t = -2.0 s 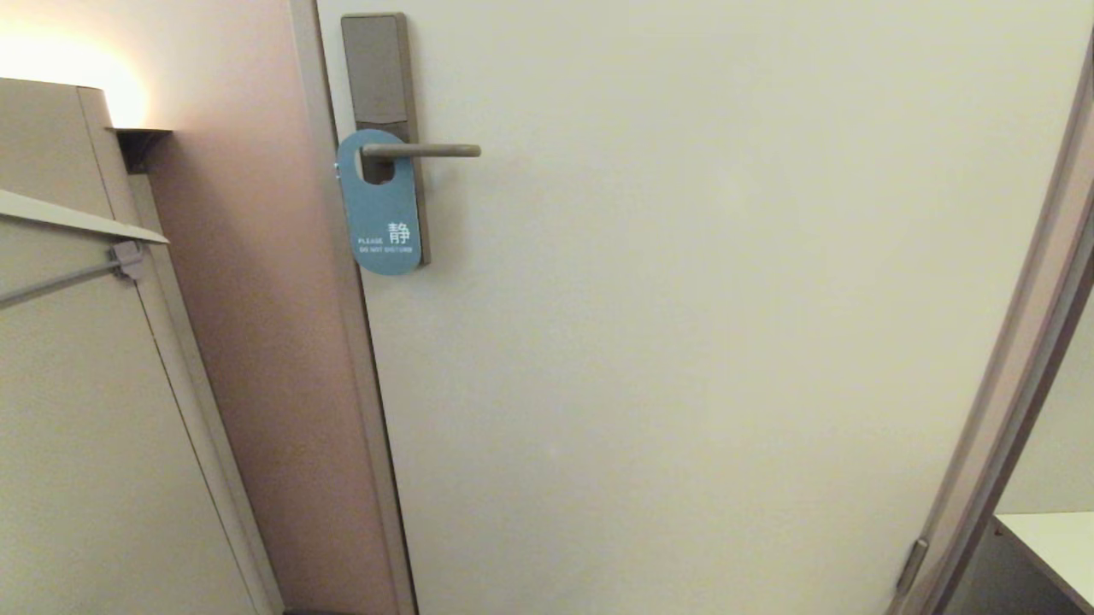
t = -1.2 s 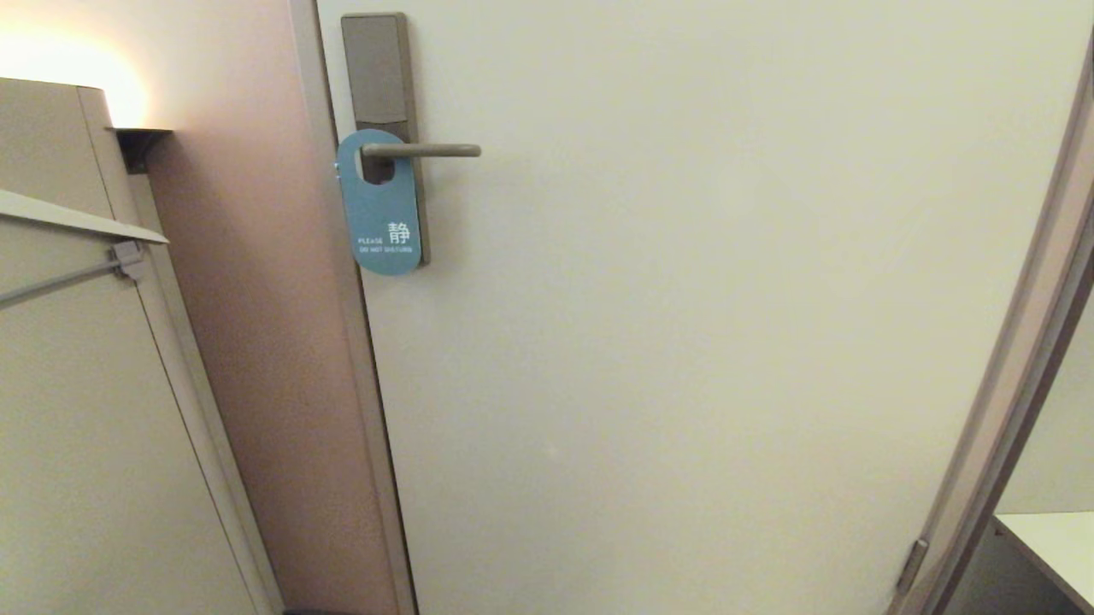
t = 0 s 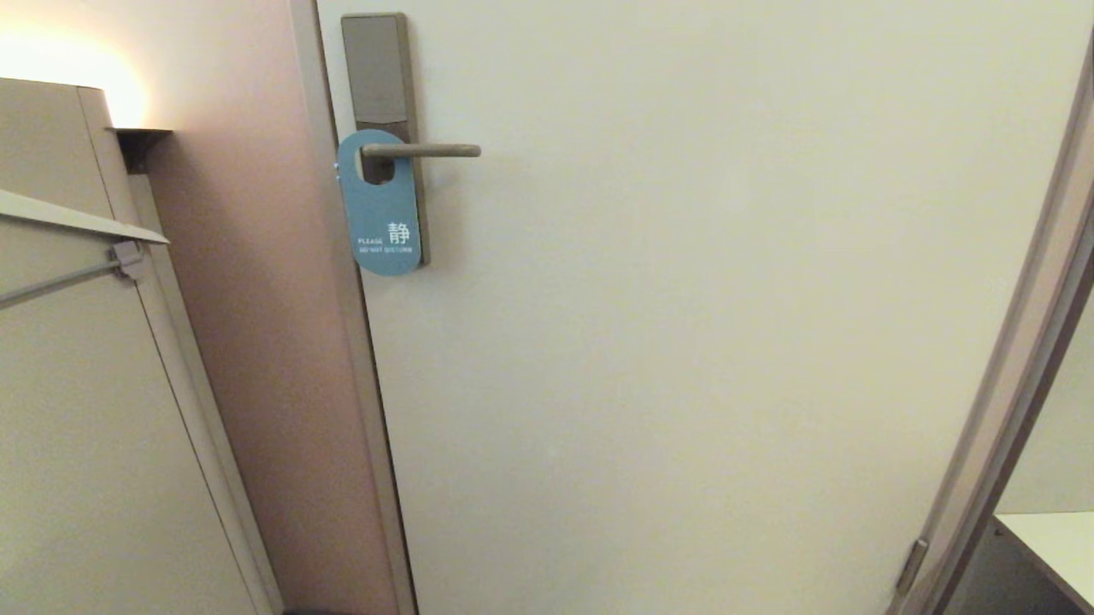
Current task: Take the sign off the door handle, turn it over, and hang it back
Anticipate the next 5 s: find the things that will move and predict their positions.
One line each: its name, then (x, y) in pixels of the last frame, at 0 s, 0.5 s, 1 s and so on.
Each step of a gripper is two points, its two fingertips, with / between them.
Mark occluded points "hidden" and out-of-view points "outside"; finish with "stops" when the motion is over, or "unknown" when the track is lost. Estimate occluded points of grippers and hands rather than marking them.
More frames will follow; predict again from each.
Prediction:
robot's left gripper: outside (11, 555)/(14, 556) (11, 434)/(14, 435) (53, 200)/(55, 200) (131, 141)/(133, 141) (200, 176)/(202, 175) (240, 211)/(241, 210) (271, 219)/(272, 219) (295, 222)/(295, 221) (322, 235)/(338, 232) (342, 226)/(363, 225)

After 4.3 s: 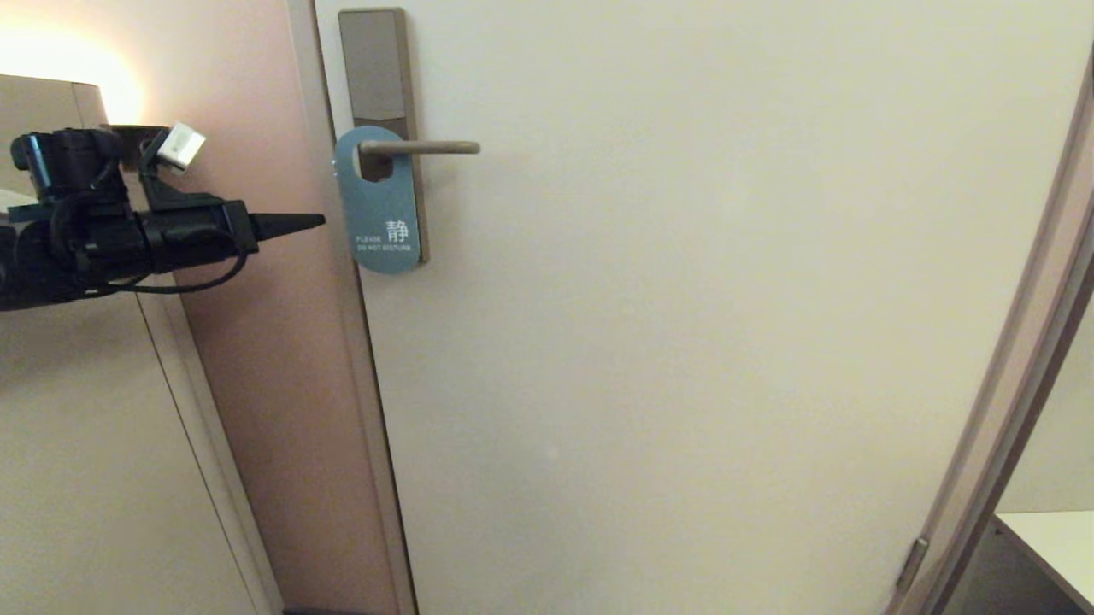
robot's left gripper: (315, 234)/(325, 231) (335, 226)/(357, 224) (344, 228)/(366, 227) (353, 235)/(377, 234) (379, 219)/(402, 214) (384, 223)/(407, 218) (393, 226)/(416, 222) (398, 229)/(422, 226) (397, 233)/(422, 231) (391, 230)/(416, 228) (391, 229)/(405, 227)

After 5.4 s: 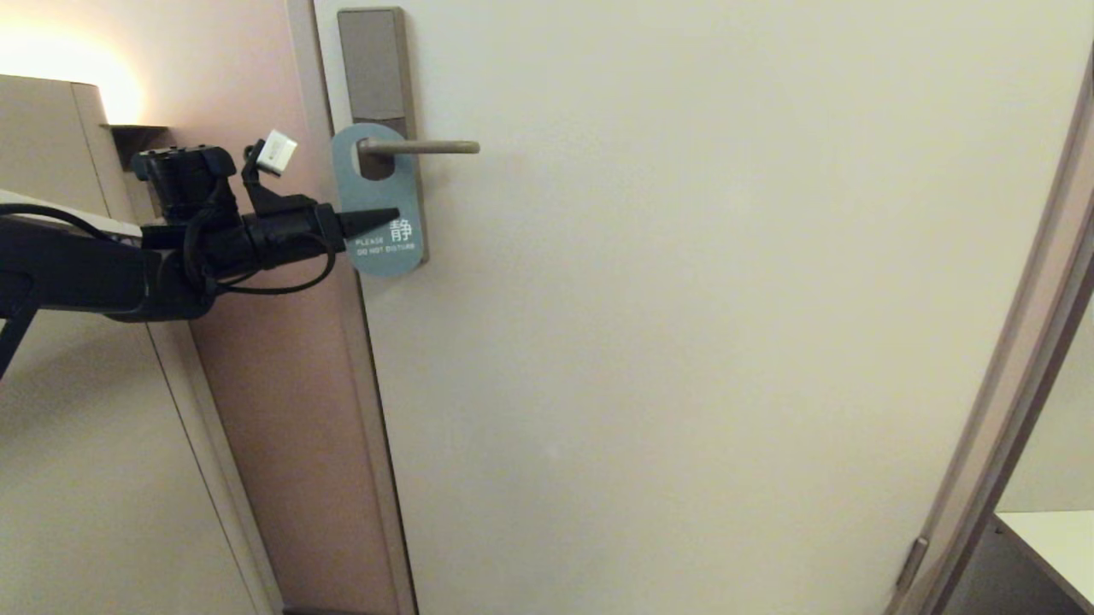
blue do-not-disturb sign: (380, 200) (375, 192) (382, 189) (404, 192) (424, 195) (435, 197) (447, 199) (457, 196) (468, 184) (465, 161) (443, 128)
robot's left gripper: (396, 224)/(397, 224) (393, 217)/(394, 217) (400, 212)/(400, 212) (421, 215)/(422, 215) (444, 218)/(445, 218) (466, 215)/(467, 215) (474, 219)/(475, 219) (475, 224)/(476, 224) (487, 206)/(489, 206) (490, 199)/(491, 199) (473, 169)/(474, 169)

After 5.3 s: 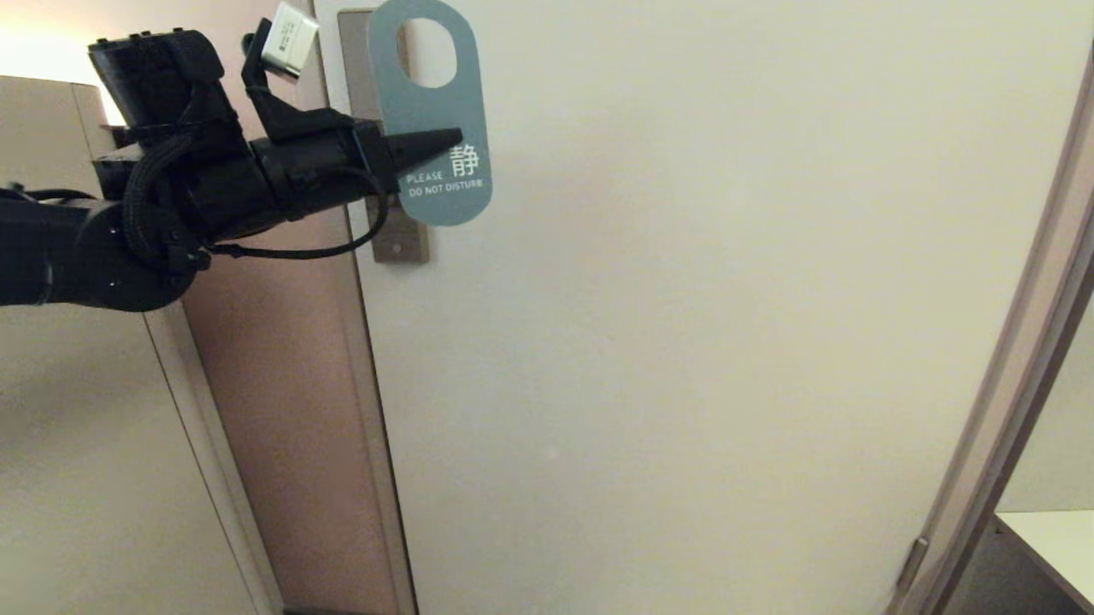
blue do-not-disturb sign: (431, 111) (452, 164) (473, 216) (534, 224) (602, 231) (621, 239) (633, 244) (652, 242) (684, 248) (699, 246) (706, 253)
robot's left gripper: (458, 153)/(459, 153) (453, 204)/(454, 205) (466, 267)/(467, 267) (553, 261)/(554, 261) (614, 263)/(615, 263) (632, 268)/(633, 269) (645, 277)/(646, 277) (659, 273)/(661, 274) (695, 282)/(697, 282) (705, 279)/(707, 280) (709, 288)/(711, 289)
robot's right gripper: outside outside outside outside outside outside outside (1037, 447)/(1039, 446) (938, 367)/(939, 367) (892, 349)/(893, 348) (856, 360)/(882, 342)

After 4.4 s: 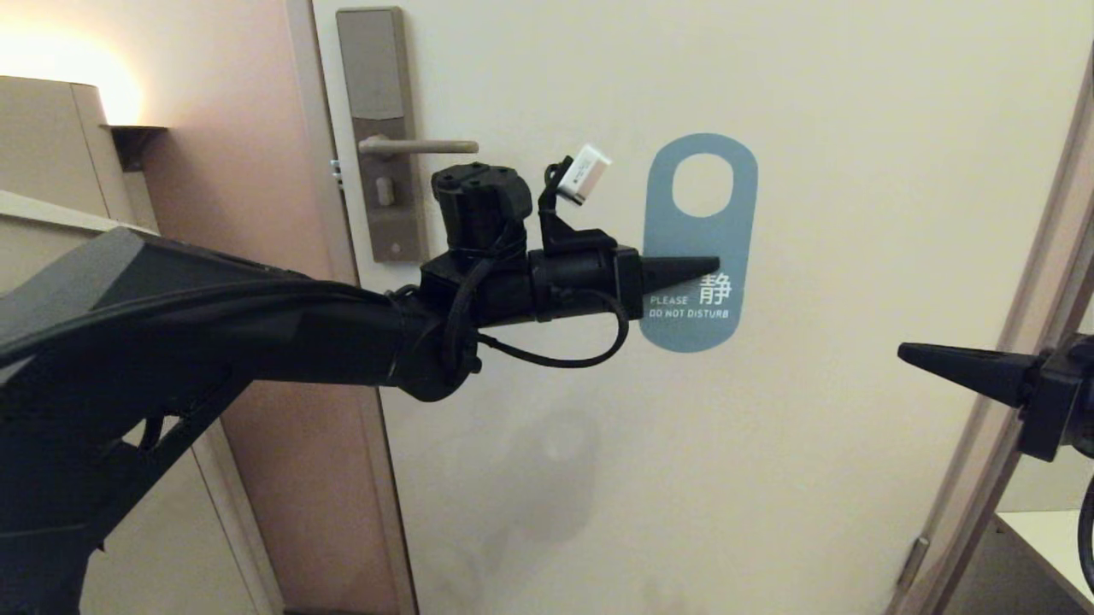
blue do-not-disturb sign: (697, 243) (704, 256) (718, 244) (746, 243) (790, 249) (838, 258) (855, 269) (859, 278) (865, 282) (876, 288) (887, 290)
robot's left gripper: (705, 276)/(707, 276) (708, 287)/(710, 287) (727, 276)/(729, 276) (753, 267)/(755, 267) (800, 283)/(802, 283) (846, 294)/(849, 295) (863, 309)/(865, 310) (862, 316)/(865, 317) (869, 319)/(871, 319) (875, 324)/(877, 325) (881, 322)/(883, 323)
robot's right gripper: (898, 346)/(899, 345) (863, 362)/(883, 348) (826, 347)/(860, 317) (810, 356)/(840, 316) (814, 358)/(841, 312) (833, 378)/(853, 322) (846, 382)/(864, 322) (841, 390)/(857, 325) (840, 390)/(852, 333) (849, 368)/(850, 365) (852, 376)/(853, 373)

